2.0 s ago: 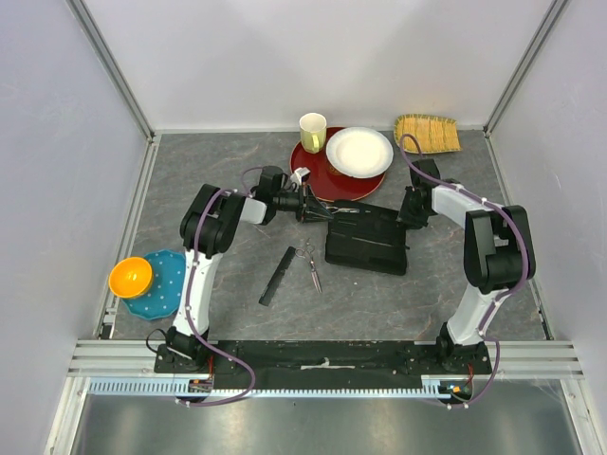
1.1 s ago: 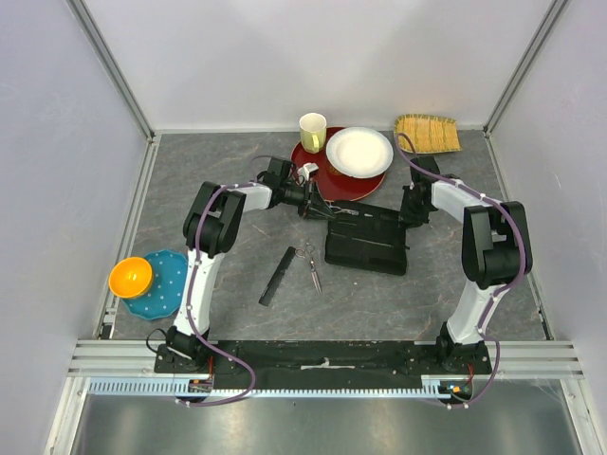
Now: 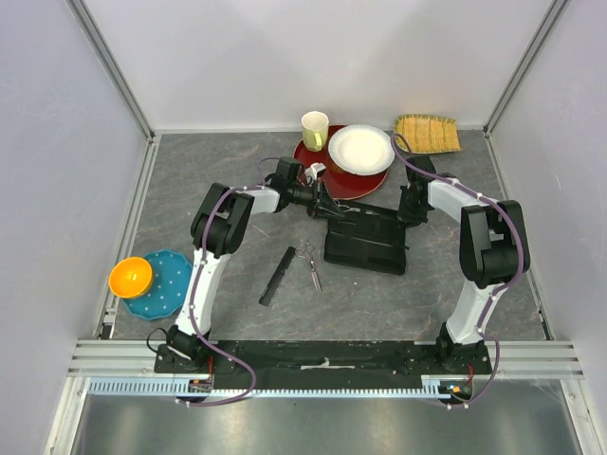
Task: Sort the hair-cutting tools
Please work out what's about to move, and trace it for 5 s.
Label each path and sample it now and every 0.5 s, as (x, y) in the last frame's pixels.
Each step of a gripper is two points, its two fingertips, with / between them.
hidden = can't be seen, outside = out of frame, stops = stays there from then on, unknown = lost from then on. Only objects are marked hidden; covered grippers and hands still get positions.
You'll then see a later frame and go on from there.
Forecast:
black zip case: (366, 237) (366, 239) (362, 244) (352, 246) (350, 246) stops
silver scissors: (354, 211) (355, 213) (348, 221) (333, 225) stops
robot's left gripper: (345, 216)/(345, 216) (344, 222)/(344, 222) (336, 234)/(339, 231) (321, 236)/(338, 227) (310, 242)/(327, 231) (303, 243)/(312, 236) (308, 235)/(314, 231) (307, 236)/(312, 233) (316, 235)/(317, 235) (323, 233)/(324, 233) (308, 219)/(320, 216)
robot's right gripper: (400, 227)/(401, 227) (398, 226)/(399, 226) (389, 225)/(389, 225) (378, 223)/(378, 223) (375, 223)/(375, 223) (375, 223)/(375, 223) (375, 223)/(375, 223) stops

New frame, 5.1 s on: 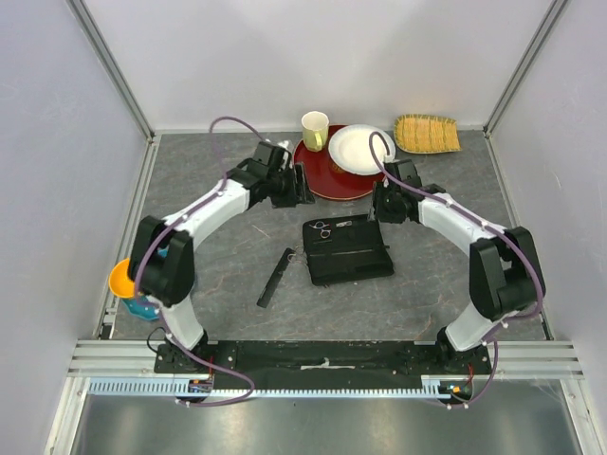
silver thinning scissors: (310, 267) (310, 267) (310, 267) (310, 267) (310, 267) (310, 267) (308, 268) (305, 268) (300, 269) (300, 253) (306, 219)
robot's left gripper: (296, 203)/(313, 200) (227, 201)/(256, 192) (217, 223)/(244, 212) (222, 227)/(248, 217) (225, 230)/(250, 220) (226, 231)/(251, 221) (226, 232)/(251, 221) (227, 232)/(252, 222) (225, 233)/(251, 222) (230, 226)/(253, 218) (285, 241)/(299, 240)
robot's right gripper: (368, 219)/(379, 220) (313, 241)/(322, 237) (295, 257)/(296, 256) (294, 246)/(298, 244) (298, 249)/(303, 246) (301, 252)/(306, 250) (302, 253)/(304, 252) (298, 258)/(300, 257) (299, 257)/(299, 257) (298, 235)/(298, 235) (314, 204)/(314, 204)

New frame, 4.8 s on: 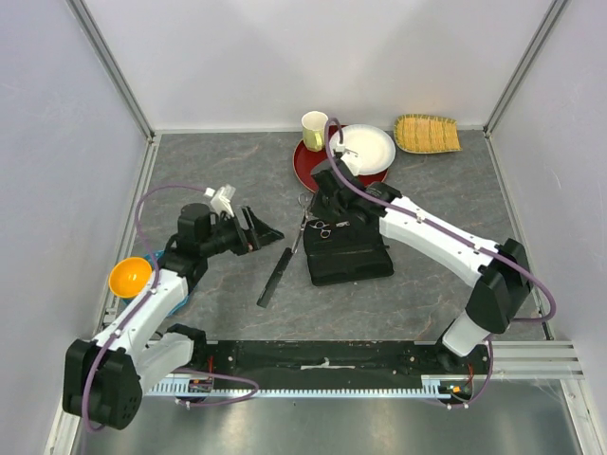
silver thinning scissors: (303, 223) (313, 209) (318, 204) (319, 203) (337, 212) (372, 227) (383, 230) (378, 221) (376, 224) stops
robot's left gripper: (267, 239)/(282, 234) (301, 234)/(305, 234) (310, 232)/(310, 232) (311, 230)/(311, 230) (304, 222)/(313, 220) (297, 237)/(309, 232) (303, 241)/(315, 235) (302, 231)/(312, 225) (301, 235)/(312, 230) (303, 239)/(313, 233) (303, 241)/(313, 236)
robot's right gripper: (311, 208)/(311, 208) (323, 198)/(323, 198) (329, 198)/(329, 198) (327, 197)/(331, 200) (340, 204)/(340, 204) (393, 223)/(393, 223) (399, 226)/(399, 226) (394, 216)/(394, 216) (393, 219)/(393, 219) (394, 222)/(394, 222) (398, 223)/(398, 223)

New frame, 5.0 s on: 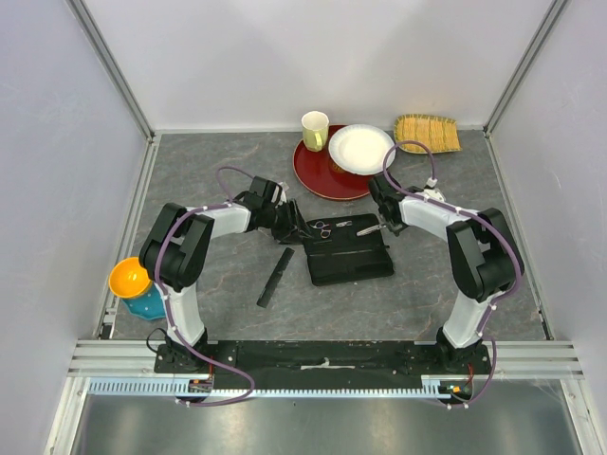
silver thinning scissors: (379, 227) (369, 229) (363, 229) (362, 229) (362, 230) stops
robot's right gripper: (397, 224)/(397, 224) (386, 227)/(386, 227) (376, 227)/(376, 227) (375, 227)/(375, 227) (375, 227)/(375, 227) (361, 233)/(361, 233) (361, 235)/(361, 235) (364, 224)/(369, 229) (372, 216)/(386, 225) (363, 223)/(374, 229) (361, 227)/(369, 231)

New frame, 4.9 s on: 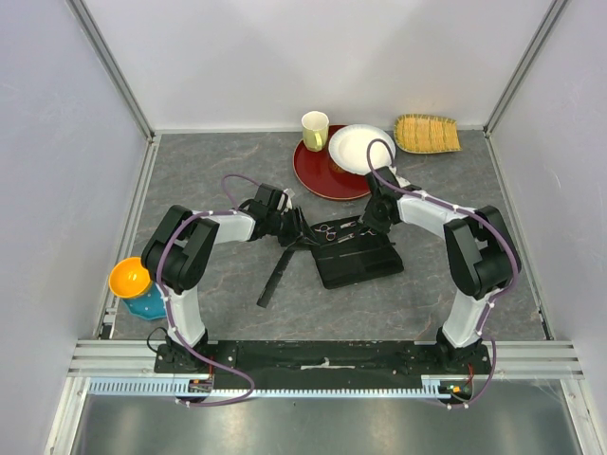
black comb: (276, 278) (276, 278) (276, 278) (276, 278) (276, 278) (276, 278) (276, 278) (279, 279) (285, 281) stops
robot's left gripper: (312, 247)/(319, 243) (312, 247)/(319, 243) (312, 247)/(319, 243) (303, 235)/(314, 230) (242, 212)/(256, 206) (214, 239)/(231, 232) (222, 252)/(238, 246) stops
robot's right gripper: (362, 227)/(370, 231) (357, 227)/(365, 231) (355, 228)/(363, 232) (341, 201)/(361, 209) (293, 227)/(316, 229) (271, 272)/(292, 276) (268, 272)/(287, 279) (277, 278)/(293, 284) (283, 280)/(295, 283) stops

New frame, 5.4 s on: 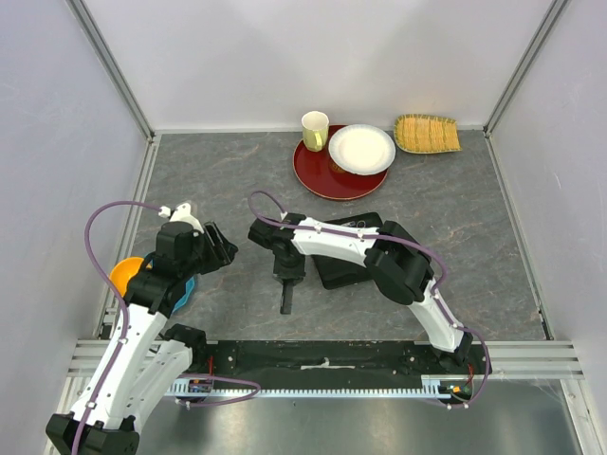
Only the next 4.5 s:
black comb: (288, 282) (295, 278) (291, 265) (297, 243) (301, 228) (305, 216) (308, 215) (306, 229) (303, 237) (302, 235)
robot's left gripper: (218, 253)/(235, 247) (222, 254)/(239, 248) (243, 267)/(258, 261) (274, 260)/(285, 257) (301, 243)/(306, 242) (312, 231)/(312, 231) (311, 230)/(311, 230) (299, 259)/(299, 259) (296, 262)/(296, 262) (295, 261)/(296, 265)
robot's right gripper: (286, 282)/(295, 283) (292, 277)/(301, 277) (288, 261)/(297, 261) (297, 231)/(307, 233) (300, 221)/(310, 223) (295, 207)/(324, 213) (311, 166)/(339, 157) (312, 203)/(323, 182) (316, 223)/(321, 212) (317, 223)/(317, 223)

